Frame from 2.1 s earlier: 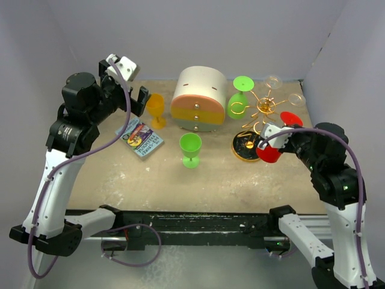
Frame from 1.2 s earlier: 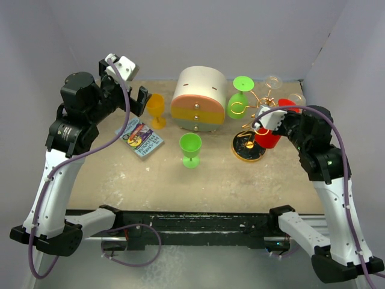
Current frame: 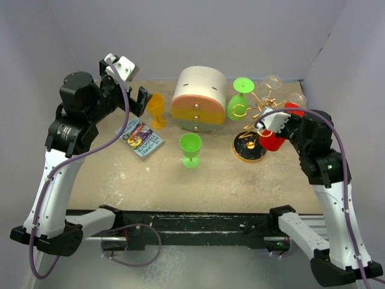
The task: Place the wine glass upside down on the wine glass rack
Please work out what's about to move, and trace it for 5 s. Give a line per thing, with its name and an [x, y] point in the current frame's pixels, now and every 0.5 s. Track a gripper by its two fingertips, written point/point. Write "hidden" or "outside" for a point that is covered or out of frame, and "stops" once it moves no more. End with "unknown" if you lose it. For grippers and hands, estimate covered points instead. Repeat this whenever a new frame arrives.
red wine glass: [279, 131] [282, 134] [283, 137] [285, 137] [289, 137] stops
green wine glass: [191, 149] [191, 149] [191, 149] [191, 149] [191, 149] [191, 149] [191, 149] [191, 149] [191, 149] [190, 148] [183, 139]
robot's left gripper: [129, 76]/[152, 94] [129, 77]/[152, 94] [129, 77]/[152, 94] [129, 77]/[152, 95] [129, 78]/[152, 96] [130, 81]/[152, 98] [142, 90]/[161, 107] [172, 114]/[184, 132] [184, 127]/[190, 137] [189, 135]/[189, 136] [183, 129]/[183, 129]
robot's right gripper: [296, 115]/[296, 115] [299, 119]/[299, 119] [300, 124]/[300, 124] [300, 127]/[301, 125] [300, 131]/[303, 127] [298, 140]/[309, 124] [288, 132]/[306, 111] [274, 123]/[293, 101] [272, 118]/[291, 97] [273, 117]/[292, 96] [275, 106]/[298, 88]

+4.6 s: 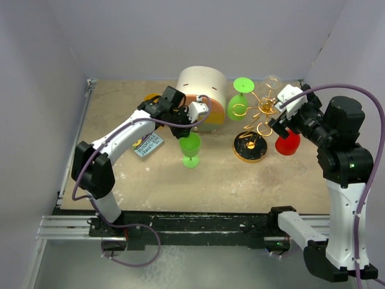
green wine glass: [190, 148] [182, 138] [174, 130] [162, 125] [163, 121] [167, 117] [170, 112] [172, 103] [173, 95] [173, 93] [176, 97]
robot's left gripper: [189, 136]/[189, 136] [182, 127]/[182, 127] [165, 116]/[165, 116] [151, 111]/[151, 111] [151, 111]/[151, 111] [152, 109]/[152, 109] [159, 97]/[159, 97] [158, 83]/[158, 83] [158, 81]/[158, 81] [158, 81]/[158, 81] [156, 79]/[160, 84]
robot's right gripper: [272, 116]/[292, 96] [276, 104]/[300, 86] [274, 96]/[302, 80] [276, 95]/[304, 80] [274, 99]/[302, 83] [276, 102]/[306, 84] [245, 93]/[262, 80] [209, 88]/[219, 82] [199, 94]/[204, 91] [196, 95]/[198, 94] [197, 95]/[197, 95]

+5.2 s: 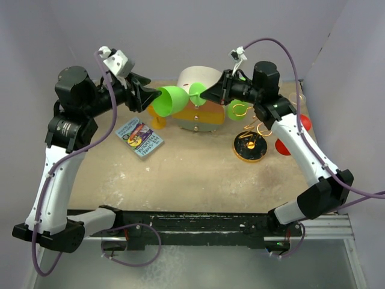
green wine glass: [177, 99] [201, 101] [230, 123] [241, 136] [247, 131] [251, 130] [254, 131] [255, 133] [256, 137] [256, 142] [258, 142]
robot's left gripper: [151, 80]/[161, 90] [119, 74]/[144, 92] [110, 73]/[137, 88] [119, 77]/[142, 90] [117, 76]/[141, 90] [119, 76]/[142, 90] [119, 76]/[142, 90] [119, 76]/[143, 90] stops
robot's right gripper: [201, 94]/[201, 94] [230, 84]/[230, 84] [253, 101]/[253, 101] [258, 115]/[258, 115] [261, 113]/[261, 113] [267, 111]/[267, 111] [270, 113]/[270, 113] [272, 116]/[272, 116] [271, 119]/[271, 119] [271, 125]/[271, 124] [271, 129]/[272, 127]

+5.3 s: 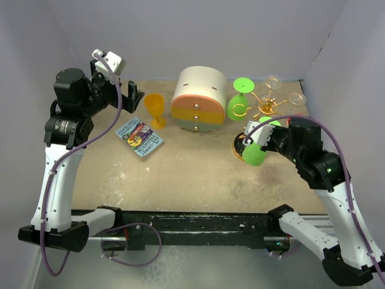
orange wine glass: [156, 110] [156, 110] [156, 110] [156, 110] [156, 110] [154, 104] [143, 73] [159, 73] [177, 82] [181, 85] [182, 87]
robot's left gripper: [121, 78]/[144, 92] [123, 81]/[145, 94] [127, 86]/[147, 96] [137, 94]/[153, 101] [144, 96]/[151, 99] [148, 95]/[148, 95] [129, 60]/[129, 60] [140, 62]/[140, 62] [161, 69]/[161, 69] [167, 71]/[167, 71] [168, 72]/[168, 72]
robot's right gripper: [271, 130]/[272, 127] [270, 136]/[274, 127] [269, 144]/[279, 125] [269, 143]/[280, 123] [269, 143]/[281, 123] [270, 141]/[282, 121] [267, 133]/[282, 112] [258, 99]/[277, 81] [224, 84]/[236, 73] [210, 89]/[218, 82] [206, 90]/[208, 89]

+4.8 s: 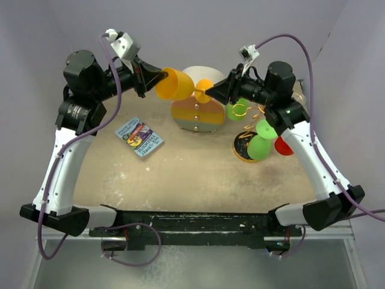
orange wine glass: [182, 86] [182, 88] [193, 94] [208, 90] [216, 102] [227, 108] [233, 112] [237, 115] [238, 119] [236, 122] [235, 125]
robot's left gripper: [168, 72]/[168, 72] [168, 74]/[169, 74] [160, 78]/[168, 90] [139, 76]/[158, 96] [135, 74]/[155, 94] stops
robot's right gripper: [206, 91]/[210, 88] [208, 89]/[208, 89] [220, 85]/[220, 85] [237, 76]/[237, 76] [237, 85]/[237, 85] [241, 92]/[241, 92] [245, 96]/[245, 96] [250, 100]/[250, 100] [249, 103]/[249, 103] [247, 106]/[247, 106] [246, 108]/[246, 108]

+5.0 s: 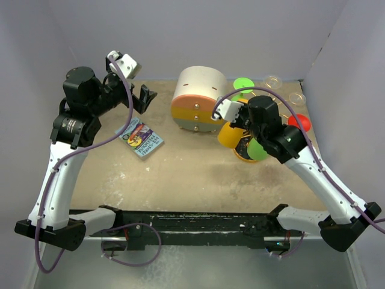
robot's left gripper: [136, 73]/[156, 92] [137, 74]/[157, 92] [137, 74]/[157, 92] [137, 74]/[157, 92] [137, 74]/[157, 93] [137, 74]/[157, 93] [138, 75]/[158, 94] [138, 75]/[158, 94] [135, 77]/[156, 95] [132, 77]/[153, 94] [121, 78]/[146, 89]
robot's right gripper: [246, 108]/[246, 108] [246, 108]/[246, 108] [243, 110]/[243, 110] [241, 110]/[241, 110] [239, 112]/[239, 112] [236, 116]/[237, 114] [235, 120]/[236, 116] [231, 126]/[233, 115] [229, 118]/[240, 98] [255, 83]/[284, 73] [277, 72]/[308, 72]

